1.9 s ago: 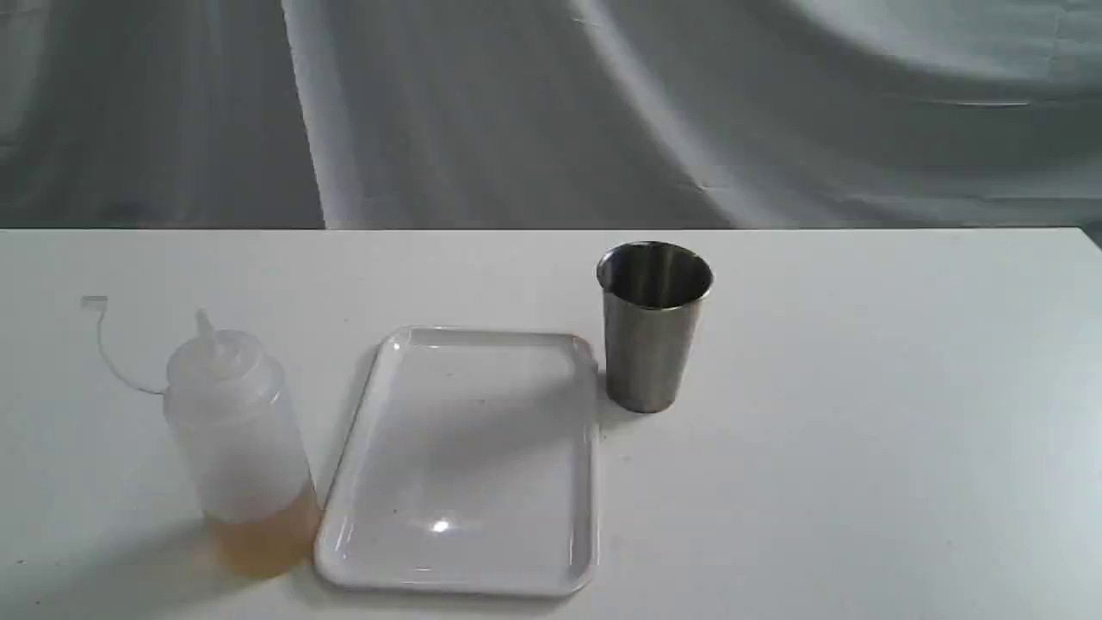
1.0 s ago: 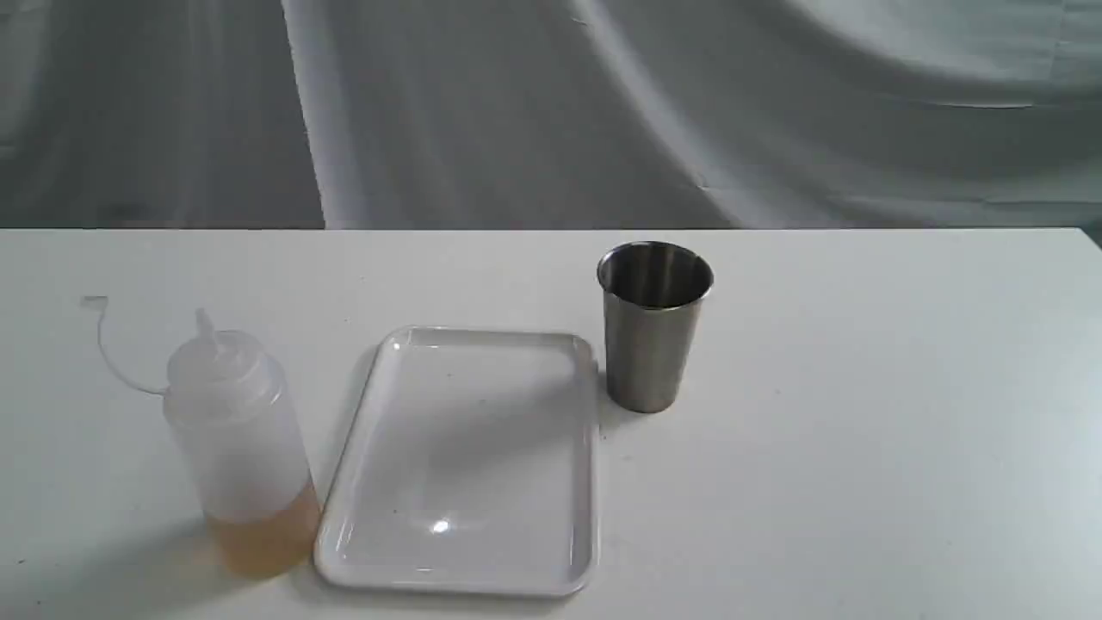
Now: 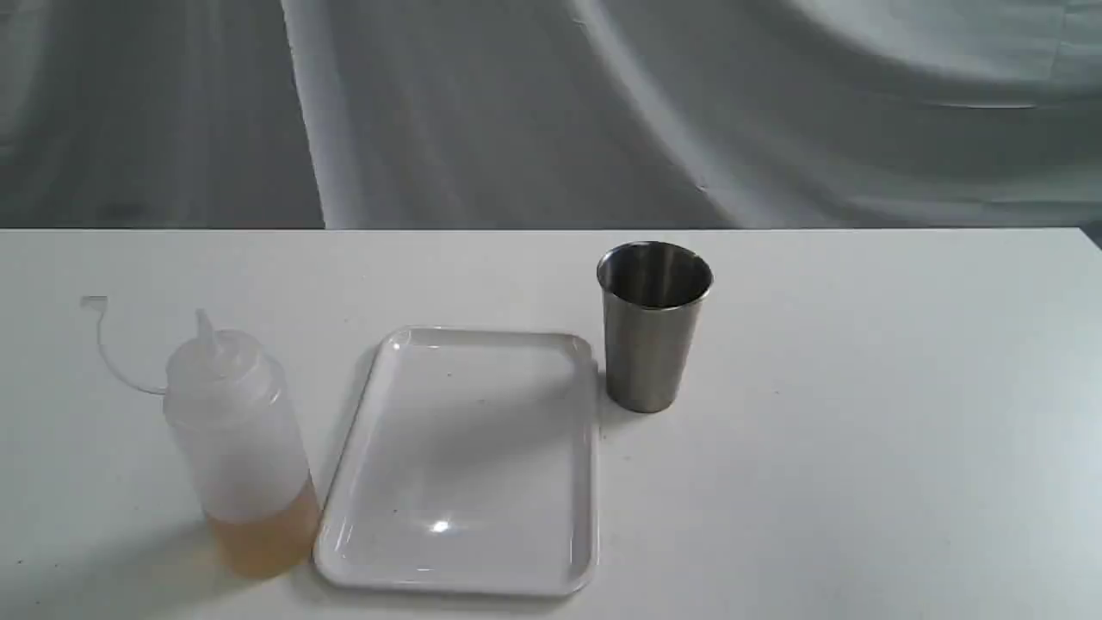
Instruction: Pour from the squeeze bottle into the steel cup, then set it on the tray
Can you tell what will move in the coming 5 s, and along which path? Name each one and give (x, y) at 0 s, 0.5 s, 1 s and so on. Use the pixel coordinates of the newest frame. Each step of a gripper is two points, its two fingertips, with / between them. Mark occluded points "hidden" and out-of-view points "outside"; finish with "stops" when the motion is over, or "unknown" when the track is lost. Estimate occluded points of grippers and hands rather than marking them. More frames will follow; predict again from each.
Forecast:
robot's right gripper: outside (1045, 203)/(1046, 203) (533, 221)/(533, 221) (333, 373)/(333, 373) (325, 496)/(325, 496) (309, 503)/(340, 480) (259, 545)/(384, 448) (261, 556)/(384, 460) (252, 542)/(375, 445) (215, 502)/(339, 410) (191, 486)/(313, 400)

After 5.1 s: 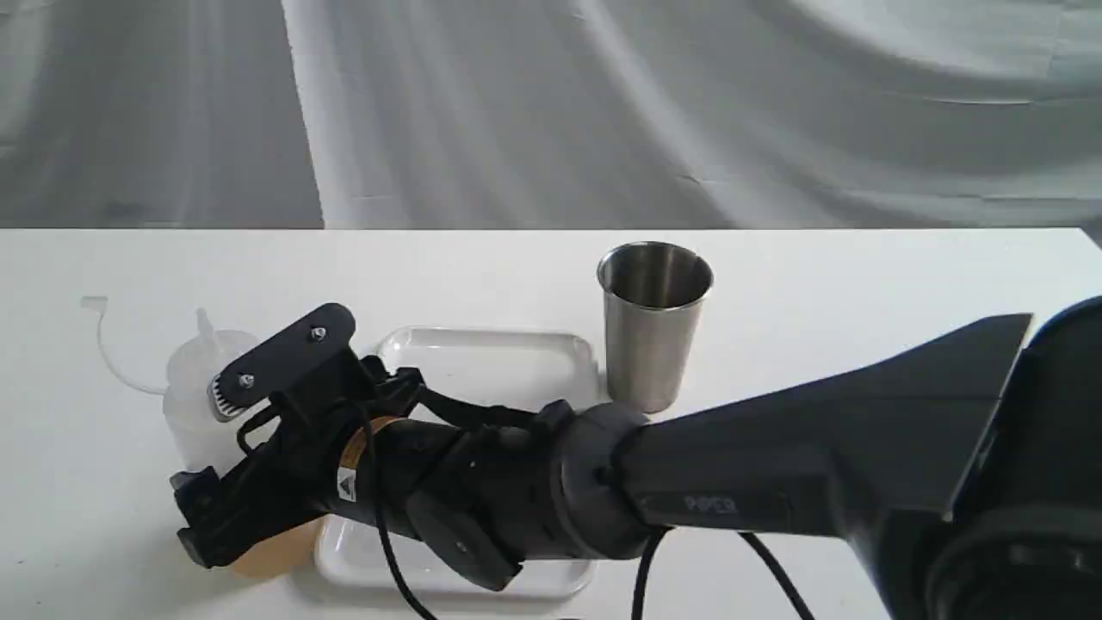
translucent squeeze bottle with amber liquid: (241, 451) (241, 451) (253, 444) (295, 340) (430, 248) (662, 247) (866, 287) (871, 264) (854, 223) (832, 238) (832, 225)
robot's right gripper: (190, 486)/(311, 400) (198, 490)/(311, 409) (209, 482)/(294, 421) (217, 391)/(308, 336) (369, 266)/(456, 211) (625, 252)/(716, 201) (811, 322)/(907, 275) (817, 297)/(907, 244) (809, 256)/(879, 188) (794, 266)/(852, 189) (802, 278)/(851, 202)

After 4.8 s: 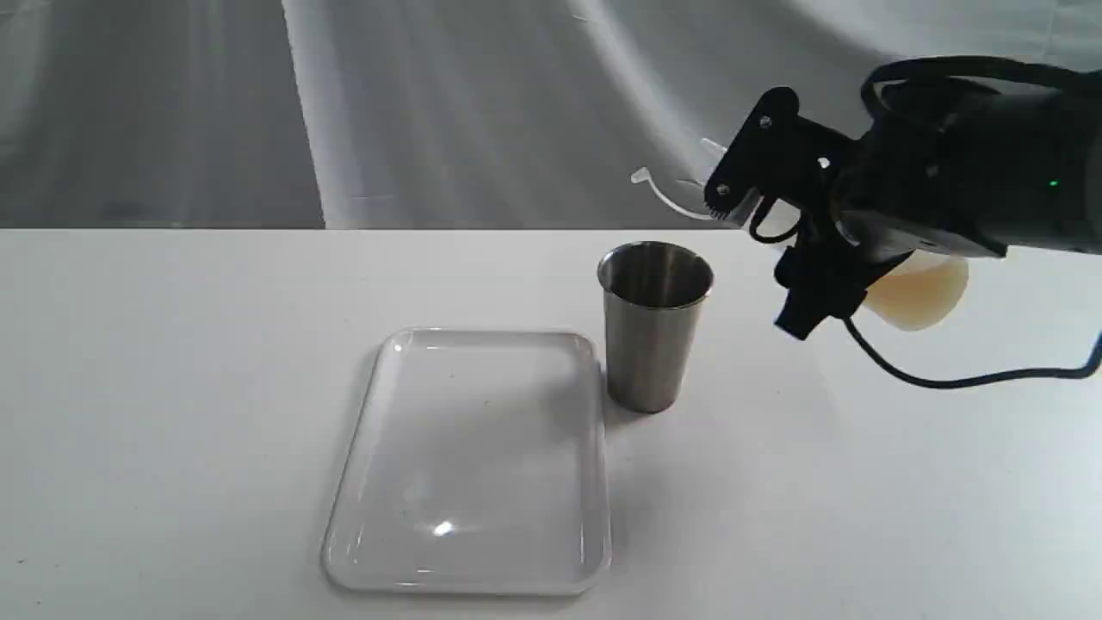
translucent squeeze bottle with amber liquid: (837, 238) (825, 206) (816, 180) (818, 177) (823, 168) (828, 158) (833, 148) (839, 141) stops
robot's right gripper: (814, 275)/(865, 197) (807, 245)/(853, 166) (797, 201)/(832, 116) (810, 212)/(840, 125) (806, 211)/(833, 123) (823, 196)/(844, 106) (833, 181)/(833, 90) (847, 178)/(827, 89) (858, 174)/(818, 93) stops

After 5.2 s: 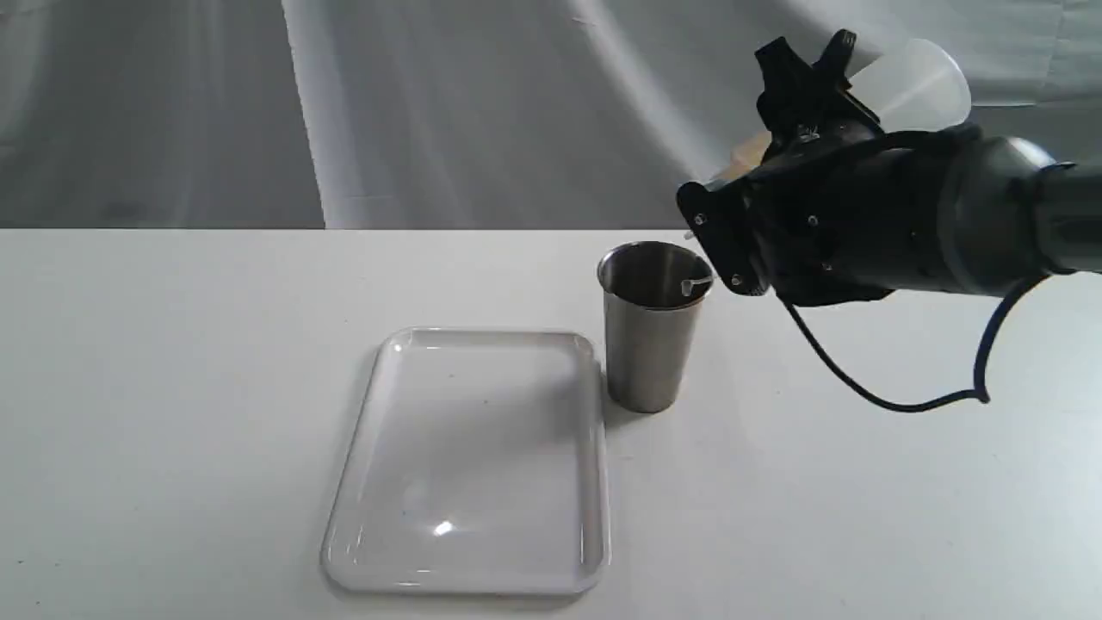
translucent squeeze bottle with amber liquid: (844, 138) (838, 151) (832, 164) (826, 177) (814, 209) (809, 222) (837, 152) (802, 171) (703, 145) (636, 106) (546, 92)
robot's right gripper: (860, 173)/(816, 94) (860, 173)/(816, 94) (843, 179)/(814, 94) (832, 206)/(848, 117) (797, 240)/(850, 166) (782, 244)/(854, 188) (796, 184)/(887, 139) (756, 192)/(853, 171) (665, 167)/(753, 143) (589, 124)/(673, 93) (504, 116)/(586, 76)

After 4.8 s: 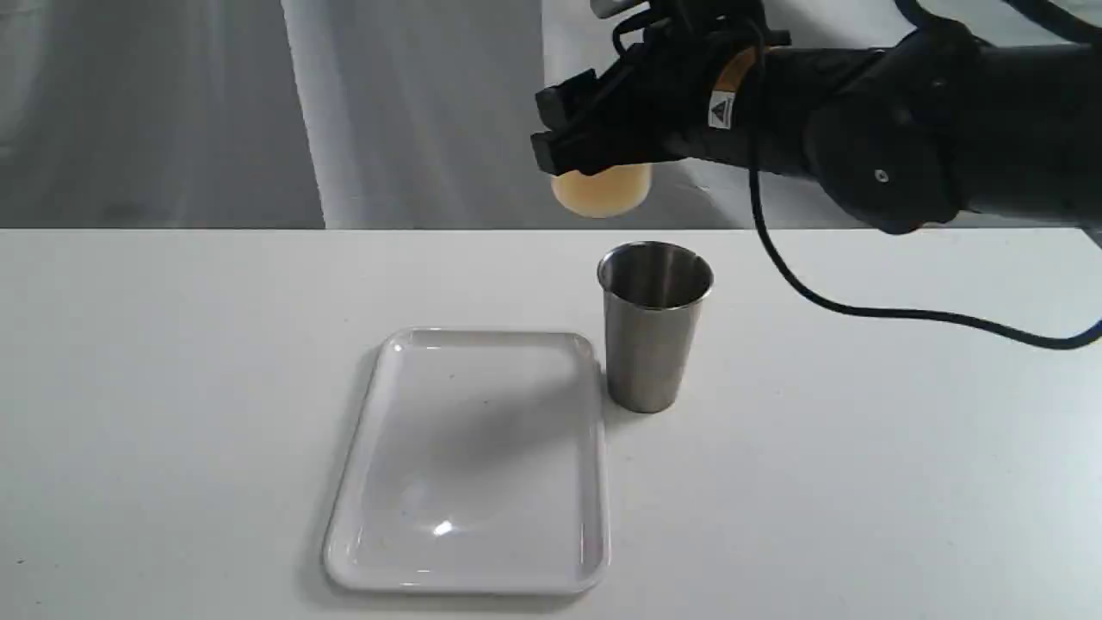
translucent squeeze bottle with amber liquid: (596, 83) (480, 109) (467, 200) (463, 267) (472, 298) (451, 301) (453, 336) (451, 344) (448, 348) (448, 353) (448, 359)
robot's right gripper: (546, 105)/(629, 67) (432, 124)/(512, 85) (412, 236)/(485, 198) (420, 280)/(492, 251) (433, 318)/(505, 290) (411, 323)/(485, 293) (411, 354)/(483, 321) (407, 366)/(480, 332) (405, 367)/(478, 333) (396, 371)/(486, 329) (386, 359)/(489, 312)

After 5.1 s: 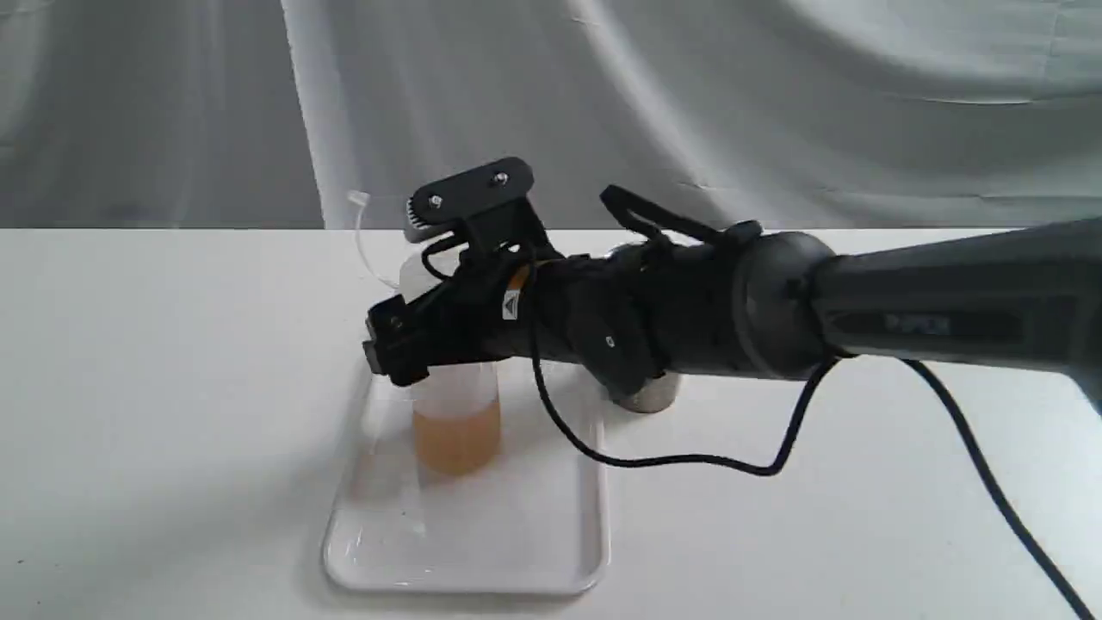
robot's right gripper: (382, 336)/(488, 291) (375, 213)/(495, 167) (491, 212)/(630, 143) (740, 318)/(810, 269) (857, 340)/(857, 340) (861, 378)/(861, 378) (958, 555)/(958, 555) outside outside outside outside

